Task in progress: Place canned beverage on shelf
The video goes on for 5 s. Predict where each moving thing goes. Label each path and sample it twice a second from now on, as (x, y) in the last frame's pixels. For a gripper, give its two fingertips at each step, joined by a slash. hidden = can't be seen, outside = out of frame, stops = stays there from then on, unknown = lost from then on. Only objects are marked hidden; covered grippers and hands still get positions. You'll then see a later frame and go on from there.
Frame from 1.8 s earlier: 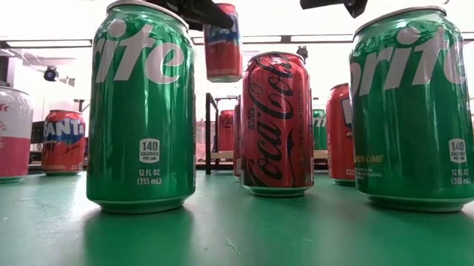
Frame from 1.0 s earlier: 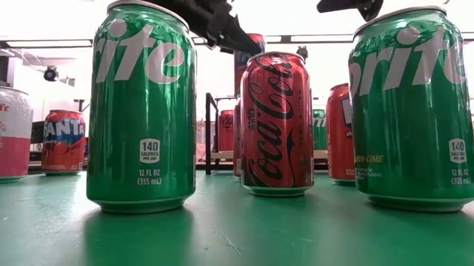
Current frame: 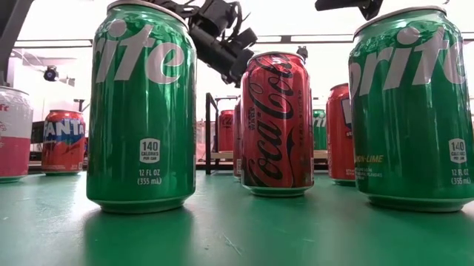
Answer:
robot's left gripper: (264, 89)/(270, 88) (263, 95)/(269, 94) (266, 102)/(272, 102) (266, 103)/(273, 101) (268, 99)/(276, 97) (268, 99)/(276, 96) (268, 99)/(276, 96) (267, 101)/(276, 99) (267, 108)/(276, 105) (267, 111)/(277, 109) (268, 107)/(278, 105)

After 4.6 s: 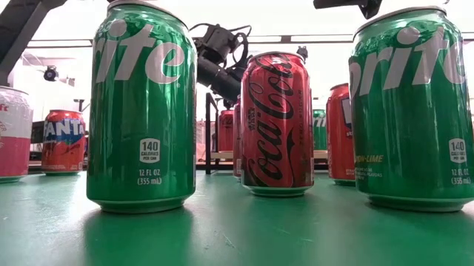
robot's left gripper: (267, 111)/(277, 109) (267, 105)/(277, 102) (255, 74)/(262, 69) (219, 22)/(220, 11) (184, 1)/outside (179, 1)/outside stops
robot's right gripper: (313, 7)/(313, 7) (313, 6)/(313, 6) (300, 5)/(300, 5) (289, 9)/(289, 9) (272, 36)/(272, 36) (274, 75)/(274, 75) (276, 94)/(276, 94) (277, 96)/(277, 96) stops

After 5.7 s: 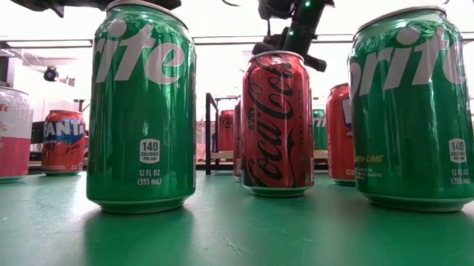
robot's right gripper: (281, 92)/(281, 92) (267, 84)/(267, 84) (271, 101)/(271, 101) (269, 102)/(269, 102) (270, 103)/(270, 103) (270, 103)/(270, 103) (270, 103)/(270, 103) (268, 90)/(268, 90) (269, 90)/(269, 90) (271, 79)/(271, 79) (268, 80)/(268, 80)

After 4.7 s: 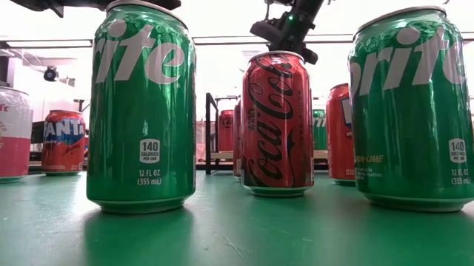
robot's left gripper: (179, 3)/outside (179, 3)/outside (179, 3)/outside (180, 1)/outside outside outside outside outside (142, 34)/outside (149, 45)/(101, 1) (159, 54)/(115, 10)
robot's right gripper: (271, 79)/(271, 79) (268, 80)/(268, 80) (268, 80)/(268, 80) (267, 51)/(267, 51) (281, 6)/(281, 6) outside outside outside outside outside outside

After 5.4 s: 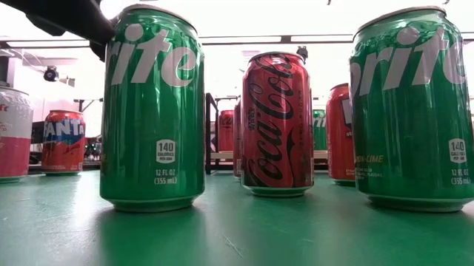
green Sprite can: (153, 110) (156, 104) (175, 46) (194, 7) (209, 5) (223, 2) (222, 3) (226, 6) (259, 19) (312, 61) (340, 105)
robot's left gripper: (161, 76)/(106, 38) (178, 84)/(140, 54) (183, 19)/outside outside outside outside outside outside outside outside outside
robot's right gripper: outside outside outside outside outside outside/(232, 0) outside/(232, 2) outside/(232, 3) (260, 13)/(271, 19) (306, 57)/(318, 64) (331, 103)/(348, 107)

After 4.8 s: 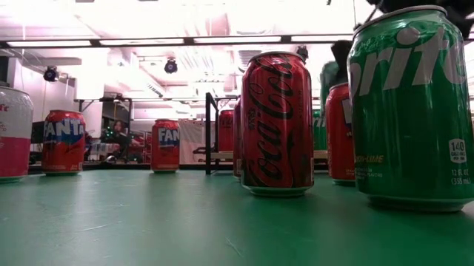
green Sprite can: (338, 99) (342, 114) (343, 117) hidden (337, 124) (335, 125) (333, 125) stops
robot's right gripper: (327, 92)/(344, 97) (331, 109)/(350, 112) (332, 110)/(351, 112) (333, 109)/(353, 111) (329, 121)/(350, 122) (328, 125)/(350, 127) (326, 126)/(351, 127) (324, 113)/(350, 117) (313, 66)/(333, 78) (302, 55)/(322, 66) (322, 86)/(338, 86)

